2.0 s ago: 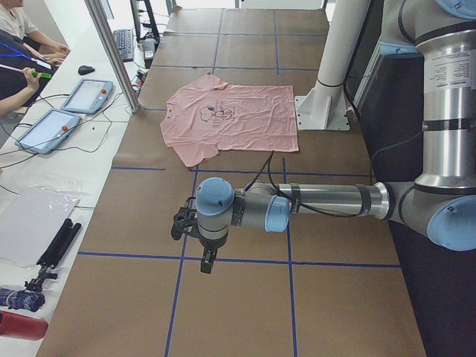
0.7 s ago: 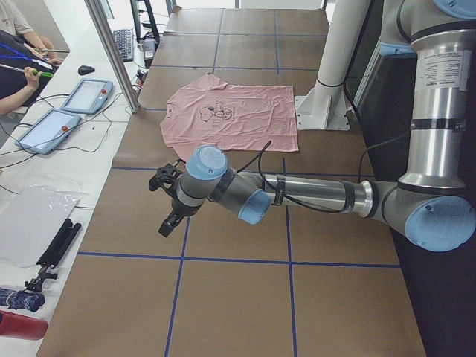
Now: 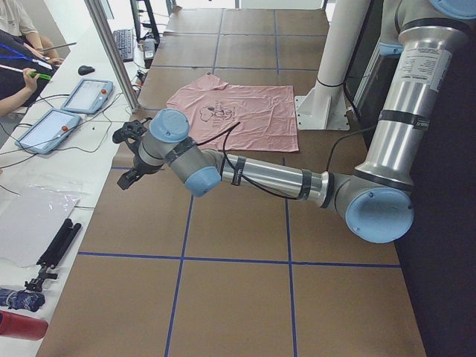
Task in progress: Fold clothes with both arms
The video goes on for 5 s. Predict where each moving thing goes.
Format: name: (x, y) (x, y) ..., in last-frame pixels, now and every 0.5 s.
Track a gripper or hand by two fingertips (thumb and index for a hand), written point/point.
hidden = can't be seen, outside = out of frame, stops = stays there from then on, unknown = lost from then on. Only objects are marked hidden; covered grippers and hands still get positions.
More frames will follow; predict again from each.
robot's left gripper: (127, 186)/(149, 170) (150, 170)/(168, 155) (158, 162)/(174, 147) stops
robot's right gripper: (210, 3)/outside (202, 27)/(204, 22) (199, 56)/(202, 50) (205, 69)/(207, 64) (207, 75)/(209, 70) (207, 75)/(208, 71) (206, 76)/(208, 71) (206, 77)/(208, 72) (207, 78)/(208, 73) stops

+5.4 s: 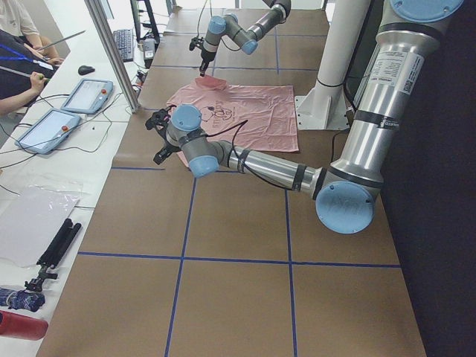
robot's left gripper: (161, 160)/(177, 146) (161, 160)/(177, 146) (161, 160)/(177, 146) (166, 162)/(177, 146) (175, 159)/(181, 144) (176, 162)/(179, 151) (181, 167)/(184, 158) (185, 170)/(188, 160) (186, 168)/(188, 163) (187, 164)/(187, 163) (187, 150)/(187, 150)
robot's right gripper: (202, 78)/(202, 77) (203, 87)/(203, 86) (198, 90)/(201, 83) (190, 74)/(194, 65) (195, 51)/(195, 43) stops

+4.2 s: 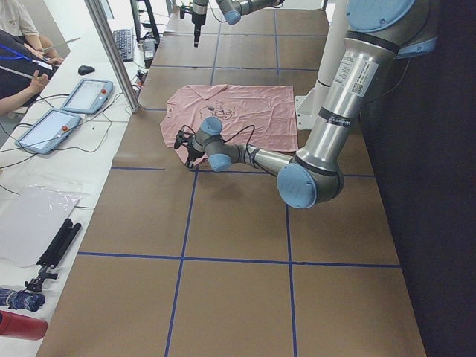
hand on the left: (37, 71)/(45, 75) (39, 72)/(47, 76) (42, 73)/(48, 77) (43, 74)/(50, 77) stops
robot's left gripper: (187, 166)/(187, 165) (187, 160)/(187, 160) (189, 138)/(189, 138) (194, 128)/(194, 128) (192, 132)/(193, 131) (197, 125)/(199, 117) (217, 120)/(222, 106) (243, 127)/(246, 112) (265, 145)/(265, 131) (282, 148)/(281, 136) (290, 153)/(290, 141)
robot's right gripper: (196, 49)/(197, 41) (196, 49)/(197, 41) (196, 49)/(197, 41) (197, 49)/(197, 41) (197, 49)/(197, 41) (200, 51)/(201, 43) (230, 63)/(233, 56) (260, 73)/(262, 67) (271, 80)/(274, 74) stops

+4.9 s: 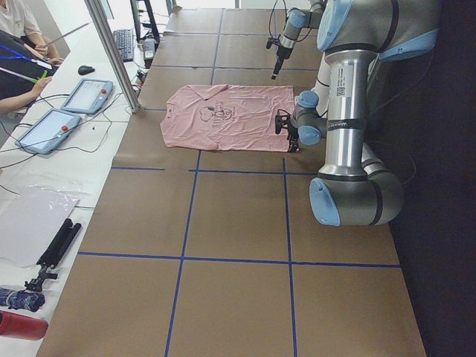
robot's left gripper: (289, 152)/(288, 140) (294, 153)/(294, 144) (295, 151)/(295, 146) (296, 151)/(296, 146) (296, 151)/(296, 147) (296, 150)/(296, 149) (296, 149)/(296, 149) (297, 147)/(297, 147) stops
robot's right gripper: (273, 81)/(275, 74) (273, 80)/(275, 74) (273, 80)/(275, 74) (273, 80)/(275, 74) (273, 80)/(275, 74) (273, 80)/(275, 74) (275, 81)/(278, 74) (285, 85)/(287, 80) (290, 88)/(292, 84) stops

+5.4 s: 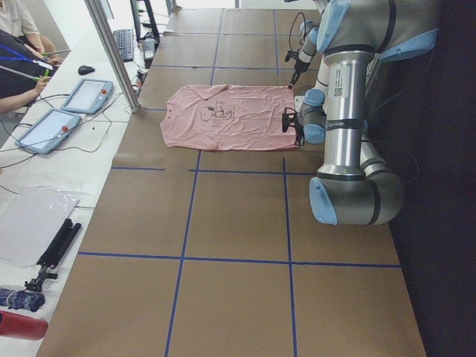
pink printed T-shirt: (230, 118) (234, 115) (238, 112) (238, 112) (229, 118) (226, 119) (224, 120) stops
robot's left gripper: (296, 145)/(296, 144) (298, 136)/(298, 136) (307, 98)/(306, 98) (294, 91)/(294, 90) (253, 104)/(253, 104) (224, 117)/(224, 117) (207, 136)/(207, 136) (201, 150)/(201, 150) (200, 149)/(201, 147) (212, 142)/(218, 128) (241, 143)/(244, 128)
robot's right gripper: (290, 90)/(290, 89) (286, 84)/(286, 84) (288, 55)/(288, 54) (281, 45)/(282, 45) (246, 59)/(246, 59) (217, 69)/(217, 69) (204, 80)/(204, 80) (201, 86)/(201, 86) (199, 88)/(201, 84) (196, 83)/(200, 74) (199, 77)/(201, 69)

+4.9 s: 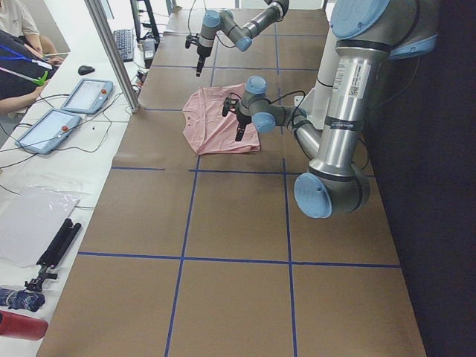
pink printed T-shirt: (221, 120) (221, 120) (221, 120) (221, 120) (221, 120) (218, 124) (212, 130) (204, 134) (194, 137) (187, 140) (187, 140)
robot's left gripper: (237, 141)/(241, 127) (246, 149)/(247, 139) (249, 151)/(251, 142) (253, 149)/(255, 141) (254, 148)/(255, 143) (253, 148)/(253, 147) (225, 160)/(225, 160) (173, 166)/(174, 166) (144, 168)/(144, 167) (135, 173)/(143, 166) (138, 166)/(152, 155)
robot's right gripper: (198, 78)/(201, 69) (199, 77)/(201, 68) (199, 77)/(201, 68) (199, 77)/(201, 68) (199, 77)/(201, 68) (198, 76)/(201, 68) (198, 75)/(200, 67) (197, 74)/(200, 66) (196, 73)/(199, 64) (196, 76)/(201, 69) (208, 94)/(216, 88)

